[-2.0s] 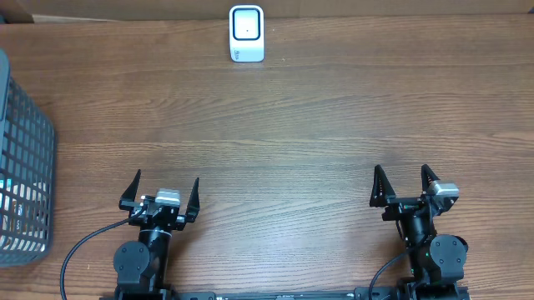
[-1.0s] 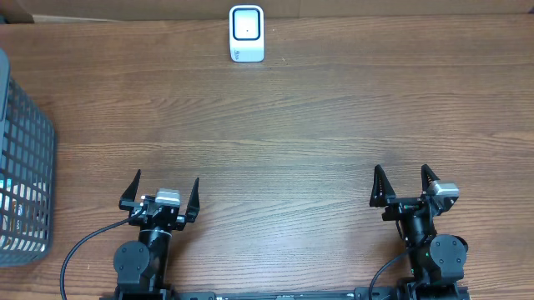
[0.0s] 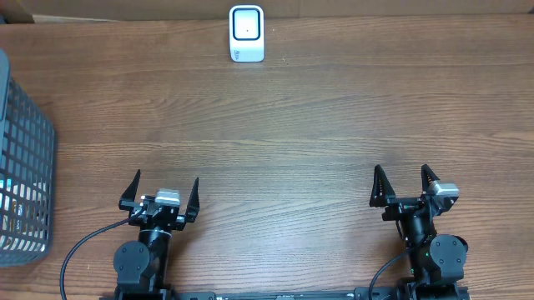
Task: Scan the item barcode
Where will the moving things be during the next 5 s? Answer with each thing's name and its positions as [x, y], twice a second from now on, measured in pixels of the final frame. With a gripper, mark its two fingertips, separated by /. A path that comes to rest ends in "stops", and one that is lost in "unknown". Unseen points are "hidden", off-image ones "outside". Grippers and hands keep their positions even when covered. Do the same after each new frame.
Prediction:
white and brown snack pouch: [15, 208] [15, 208] [15, 208] [15, 208] hidden [15, 208] [15, 208] [15, 208] [15, 208] [13, 206] [5, 195]
robot's left gripper: [141, 172]/[188, 179] [141, 173]/[188, 179] [130, 154]/[182, 162] [153, 116]/[199, 127] [119, 96]/[157, 84] outside outside outside outside/[7, 198] [7, 219]/[9, 213] outside

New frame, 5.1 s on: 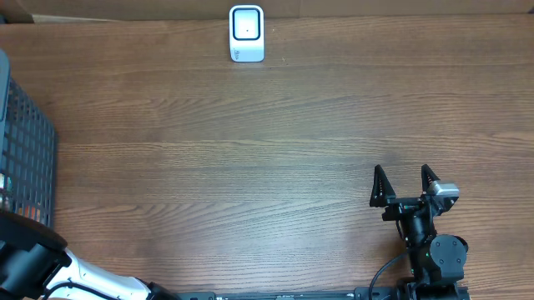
white and brown snack pouch: [3, 193] [13, 185] [17, 183] [18, 184] [14, 184] [3, 177] hidden [121, 50] [223, 131] [216, 154] [216, 154]
robot's left gripper: outside outside outside [9, 209]/[27, 174] [23, 197]/[24, 195] outside outside [154, 48]/[156, 47] [225, 147]/[227, 148] [211, 154]/[251, 158] [85, 96]/[134, 69]

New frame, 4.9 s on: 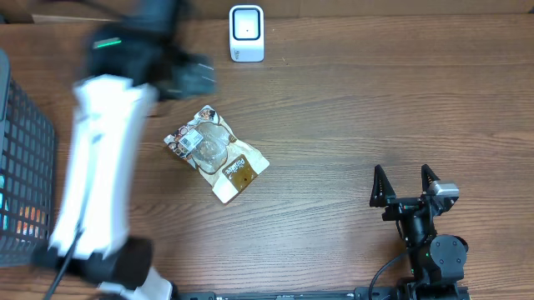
small orange packet: [30, 221] [30, 221] hidden hidden hidden hidden [33, 77] [176, 95] [274, 151] [294, 163] [295, 163]
robot's left gripper: [142, 94]/[191, 79] outside outside [11, 238]/[25, 212] [24, 232]/[28, 225] outside outside [190, 91]/[191, 90] [281, 145]/[293, 148] [230, 97]/[270, 100] outside

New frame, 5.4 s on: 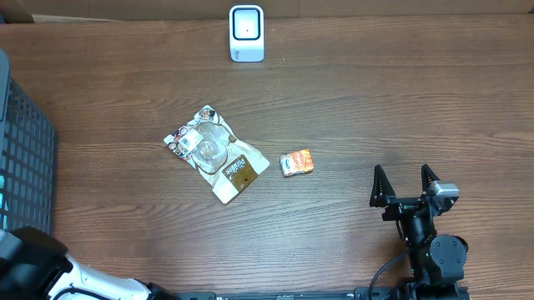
small orange packet: [296, 163] [296, 163] [296, 163] [296, 163] [296, 163] [296, 163] [296, 163] [296, 163] [302, 164] [308, 165] [308, 165]
teal packet: hidden hidden hidden hidden hidden hidden hidden [266, 148] [273, 149] [280, 149] [280, 149]
robot's left gripper: outside outside outside/[5, 191] outside/[3, 199] outside outside [24, 68]/[25, 67] [233, 113]/[234, 113] [261, 147]/[274, 144] [136, 78]/[168, 59] outside

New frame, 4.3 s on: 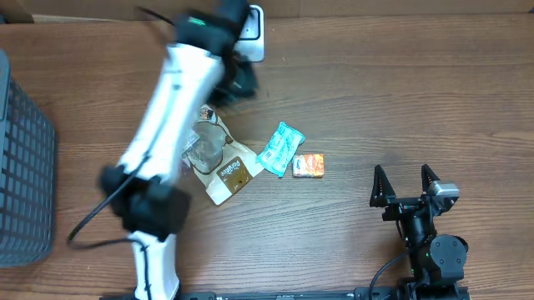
white jar with green lid: hidden hidden hidden hidden hidden hidden hidden hidden hidden [23, 55] [101, 100]
robot's left gripper: [231, 103]/[245, 97] outside outside outside outside outside outside outside outside outside [96, 107]/[117, 96]

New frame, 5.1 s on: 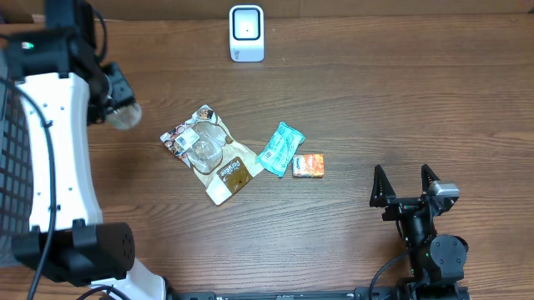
white jar with green lid: [121, 112] [143, 146] [148, 154] stops
robot's left gripper: [105, 116]/[126, 106] [136, 160]/[152, 150] [137, 167]/[163, 149] [54, 113]/[98, 79] outside outside outside outside outside outside outside

